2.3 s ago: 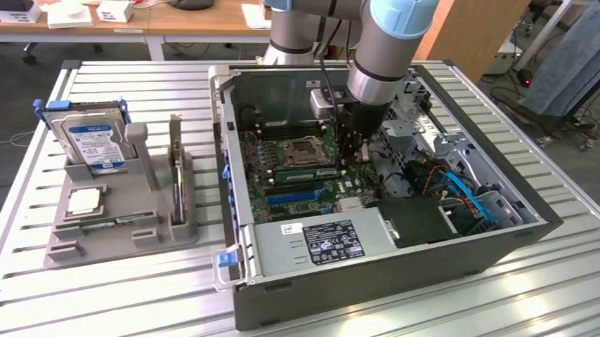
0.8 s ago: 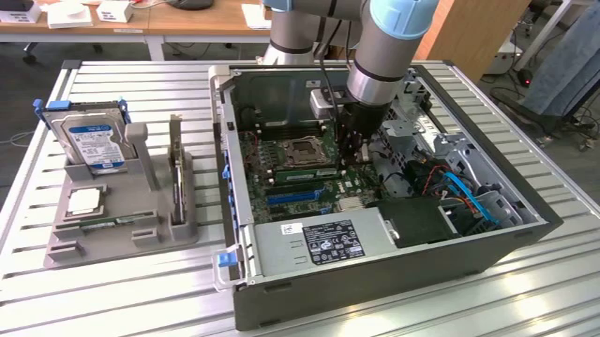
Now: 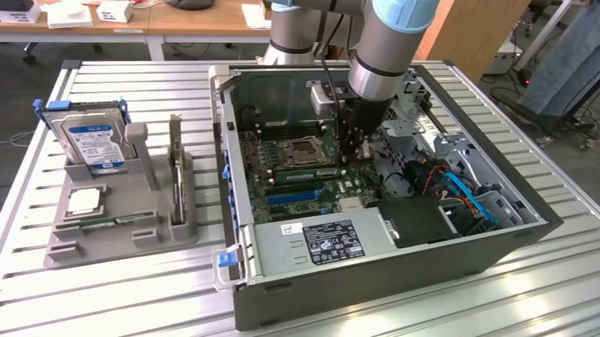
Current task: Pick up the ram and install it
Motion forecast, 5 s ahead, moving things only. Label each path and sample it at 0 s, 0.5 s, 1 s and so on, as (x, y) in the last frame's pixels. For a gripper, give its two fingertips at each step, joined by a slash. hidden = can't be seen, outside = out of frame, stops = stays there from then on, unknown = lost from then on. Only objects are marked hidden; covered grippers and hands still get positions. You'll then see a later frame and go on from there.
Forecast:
gripper: (346, 187)/(346, 187) (347, 182)/(347, 182) (347, 181)/(347, 181) (344, 181)/(344, 181) (337, 181)/(337, 181) (331, 181)/(331, 181) (327, 181)/(327, 181) (322, 181)/(322, 181) (317, 181)/(317, 181) (312, 181)/(312, 181) (307, 181)/(307, 181)

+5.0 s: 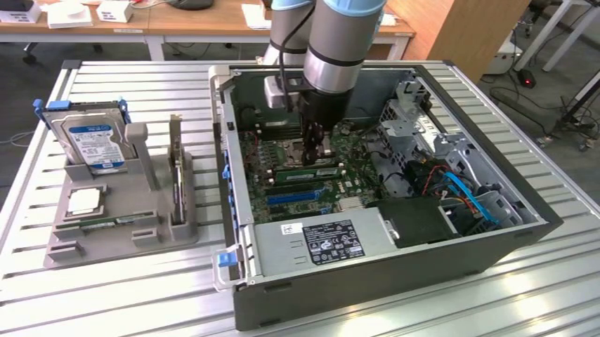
gripper: (307, 181)/(307, 181) (303, 181)/(303, 181) (300, 181)/(300, 181) (300, 181)/(300, 181) (297, 181)/(297, 181) (288, 181)/(288, 181) (285, 181)/(285, 181) stops

